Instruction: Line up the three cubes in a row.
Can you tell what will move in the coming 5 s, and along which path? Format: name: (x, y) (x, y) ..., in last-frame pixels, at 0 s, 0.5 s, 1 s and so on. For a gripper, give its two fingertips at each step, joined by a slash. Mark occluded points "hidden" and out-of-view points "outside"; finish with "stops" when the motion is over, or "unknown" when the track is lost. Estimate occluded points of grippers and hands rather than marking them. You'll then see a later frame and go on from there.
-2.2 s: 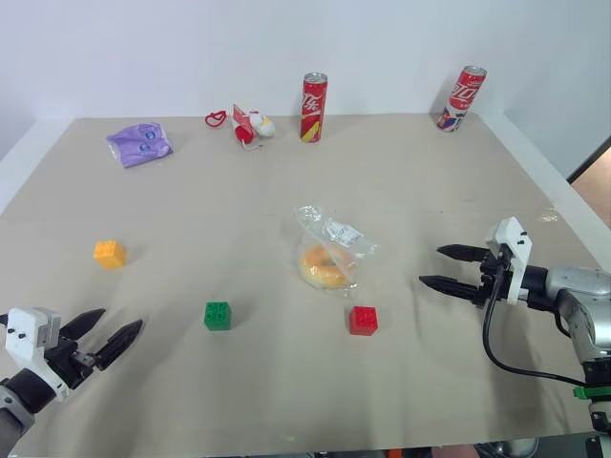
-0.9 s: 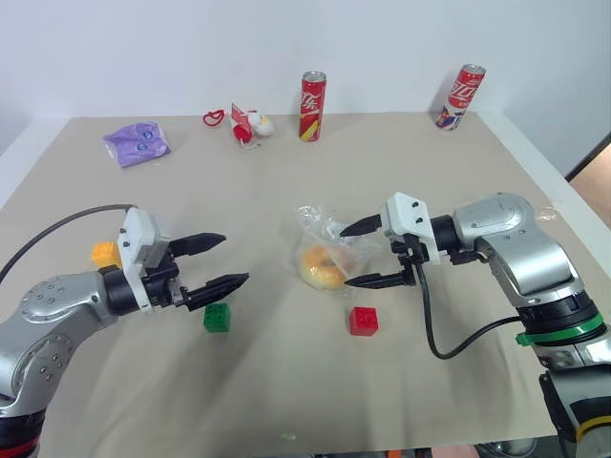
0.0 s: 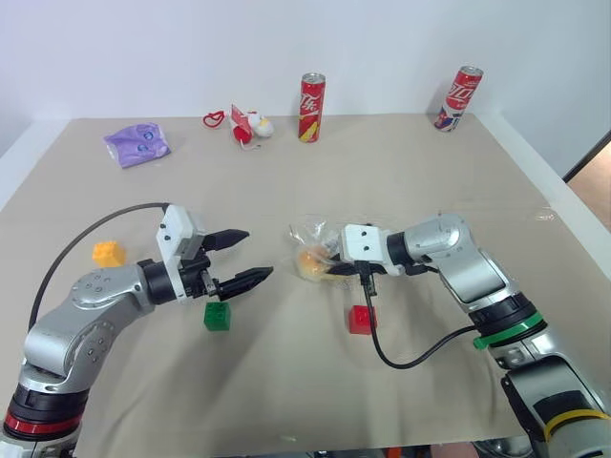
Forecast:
bread bun in clear plastic bag: (324, 251) (387, 236) (466, 217) (516, 204) (518, 201) (511, 203) stops
left gripper: (250, 234)/(273, 268) (261, 232)/(284, 268) (273, 233)/(294, 269) (276, 234)/(294, 272) (265, 245)/(278, 291) (271, 294)/(266, 359) (272, 302)/(267, 367) (272, 304)/(266, 369) (270, 303)/(265, 367) (269, 298)/(266, 361) (269, 293)/(268, 356)
right gripper: (329, 259)/(326, 272) (381, 236)/(376, 249) (446, 207)/(438, 221) (464, 192)/(450, 213) (421, 210)/(402, 243) (409, 279)/(408, 323) (379, 295)/(378, 339) (365, 296)/(366, 340) (363, 288)/(365, 332) (360, 287)/(364, 332) (359, 294)/(361, 332)

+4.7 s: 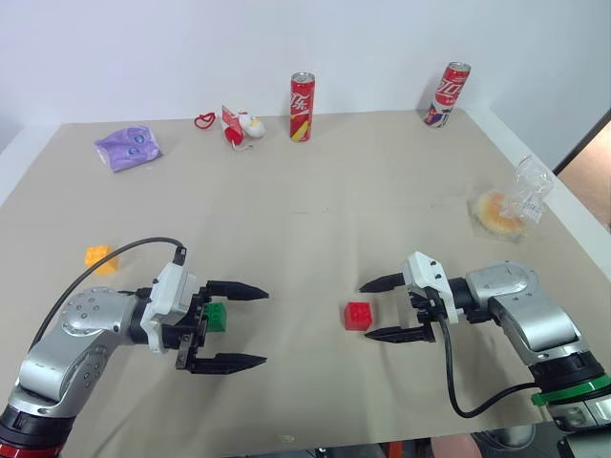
red cube: (358, 316) (358, 314) (357, 311) (363, 266) (351, 260) stops
left gripper: (269, 296)/(267, 359) (269, 292)/(268, 354) (269, 287)/(269, 350) (272, 284)/(269, 344) (269, 283)/(269, 342) (267, 283)/(268, 342) (267, 282)/(270, 340) (242, 260)/(252, 312) (194, 267)/(206, 316) (174, 296)/(180, 347) (188, 300)/(191, 348)
right gripper: (359, 290)/(364, 335) (358, 296)/(359, 330) (358, 301)/(355, 326) (365, 260)/(361, 280) (353, 254)/(349, 274) (345, 256)/(342, 277) (353, 252)/(354, 281) (378, 220)/(378, 255) (366, 187)/(370, 228) (329, 201)/(343, 248) (327, 221)/(343, 270)

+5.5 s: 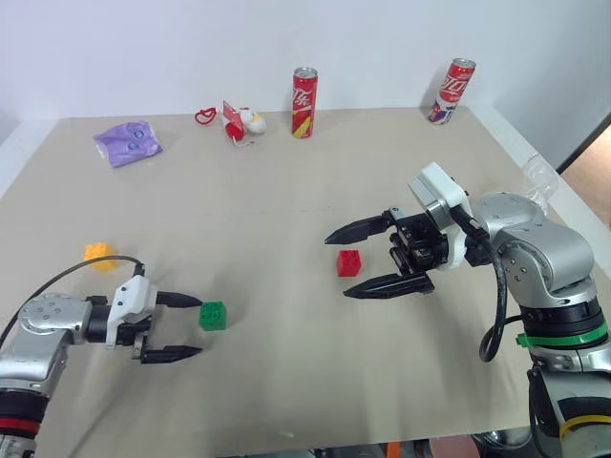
bread bun in clear plastic bag: (516, 199) (523, 202) (525, 204) (528, 205) (524, 203) (524, 203) (524, 203) (524, 203) (524, 203) (522, 202) (518, 200)
green cube: (213, 316) (228, 307) (244, 298) (261, 288) (282, 267) (297, 258) stops
yellow cube: (100, 257) (106, 254) (109, 252) (112, 251) stops
left gripper: (202, 303)/(202, 349) (223, 296)/(224, 335) (242, 288)/(244, 319) (262, 281)/(264, 302) (282, 260)/(285, 281) (296, 252)/(298, 271) (300, 252)/(302, 271) (300, 253)/(303, 273) (300, 254)/(303, 274) (300, 250)/(302, 282) (288, 241)/(294, 277)
right gripper: (325, 241)/(343, 293) (327, 240)/(344, 292) (329, 239)/(346, 290) (332, 238)/(347, 289) (380, 240)/(384, 282) (390, 233)/(391, 273) (388, 230)/(389, 269) (385, 228)/(386, 266) (382, 226)/(383, 265) (382, 226)/(382, 264) (378, 220)/(378, 260)

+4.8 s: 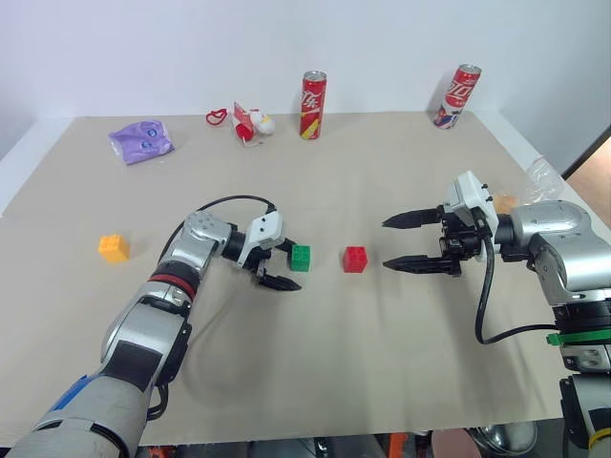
bread bun in clear plastic bag: (521, 201) (515, 199) (509, 197) (509, 198) (508, 198) (507, 198) (509, 198) (510, 198) (512, 200) (514, 200) (518, 200)
yellow cube: (114, 248) (109, 250) (102, 252) (103, 252) (104, 253) (104, 253) (102, 253) (99, 252) (110, 225) (173, 229) (240, 251)
left gripper: (300, 248)/(302, 287) (257, 225)/(271, 259) (205, 198)/(232, 228) (153, 212)/(192, 226) (104, 246)/(150, 245) (77, 266)/(127, 256) (79, 262)/(129, 252) (84, 257)/(119, 251) (99, 231)/(124, 228) (167, 230)/(181, 238) (238, 246)/(242, 264)
right gripper: (382, 225)/(382, 263) (367, 211)/(366, 251) (348, 197)/(346, 237) (317, 188)/(314, 232) (299, 193)/(295, 240) (287, 197)/(284, 245) (288, 197)/(284, 245) (291, 197)/(286, 243) (294, 197)/(290, 242) (317, 216)/(320, 264) (341, 234)/(350, 284)

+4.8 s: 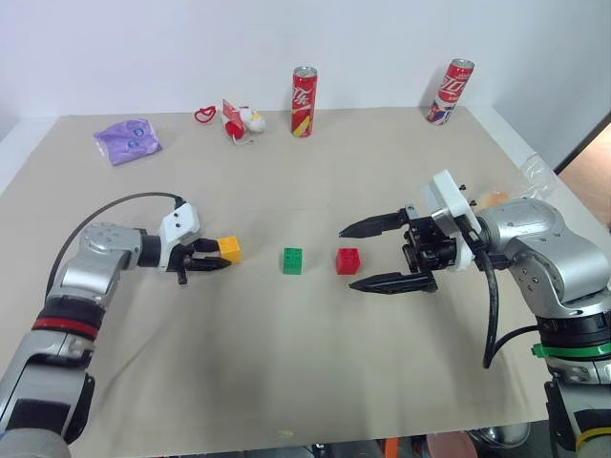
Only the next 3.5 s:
bread bun in clear plastic bag: (515, 199) (518, 200) (519, 200) (519, 200) (519, 200) (516, 200) (510, 198) (502, 194)
yellow cube: (229, 250) (243, 254) (249, 259) (250, 260) (250, 261) (248, 262) (245, 263) (238, 263)
left gripper: (227, 245)/(231, 263) (241, 249)/(245, 267) (247, 253)/(250, 272) (248, 254)/(251, 273) (248, 254)/(251, 275) (247, 248)/(249, 278) (233, 241)/(236, 276) (170, 225)/(182, 257)
right gripper: (339, 235)/(348, 285) (343, 234)/(350, 285) (346, 234)/(351, 285) (362, 235)/(363, 278) (372, 235)/(371, 273) (372, 232)/(371, 271) (370, 228)/(370, 267) (367, 218)/(366, 255)

